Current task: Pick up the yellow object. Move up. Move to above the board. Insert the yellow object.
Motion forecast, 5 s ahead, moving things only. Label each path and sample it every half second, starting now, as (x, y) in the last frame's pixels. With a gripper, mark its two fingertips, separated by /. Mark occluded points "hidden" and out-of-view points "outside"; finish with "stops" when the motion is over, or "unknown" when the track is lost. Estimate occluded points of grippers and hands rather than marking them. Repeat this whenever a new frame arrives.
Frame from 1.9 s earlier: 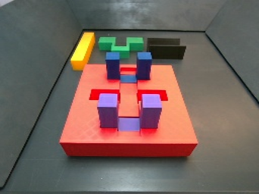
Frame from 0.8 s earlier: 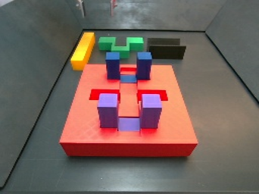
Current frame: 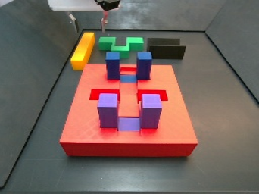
long yellow bar: (83, 50) (83, 50) (83, 50) (83, 50) (83, 50) (83, 50) (83, 50) (85, 50) (83, 49) (83, 50) (80, 38)
gripper: (102, 31)/(78, 32) (102, 37)/(78, 37) (95, 42)/(72, 42) (98, 44)/(75, 44) (98, 46)/(75, 46) (97, 49)/(74, 49) (97, 50)/(74, 49) (91, 49)/(81, 48) (91, 48)/(81, 48) (90, 49)/(79, 48) (89, 43)/(79, 42)

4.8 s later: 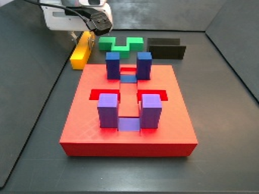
long yellow bar: (83, 49) (76, 21) (73, 3) hidden hidden hidden hidden hidden (114, 10) (120, 27) (126, 43)
gripper: (89, 48)/(79, 48) (87, 29)/(76, 29) outside outside outside outside outside outside (130, 3)/(106, 3) (133, 24)/(109, 24) (141, 39)/(119, 39)

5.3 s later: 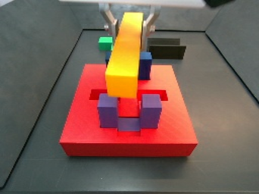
long yellow bar: (126, 51) (130, 72) (133, 70) (137, 70) (134, 72) (131, 74) (132, 82) (134, 90) (132, 92) (131, 95) (131, 96)
gripper: (140, 47)/(118, 45) (141, 67)/(121, 65) (142, 65)/(123, 63) (143, 65)/(124, 64) (136, 64)/(116, 63) (138, 68)/(119, 67) (138, 73)/(119, 72) (141, 85)/(123, 84) (139, 85)/(122, 84) (137, 89)/(120, 88) (137, 90)/(120, 89)

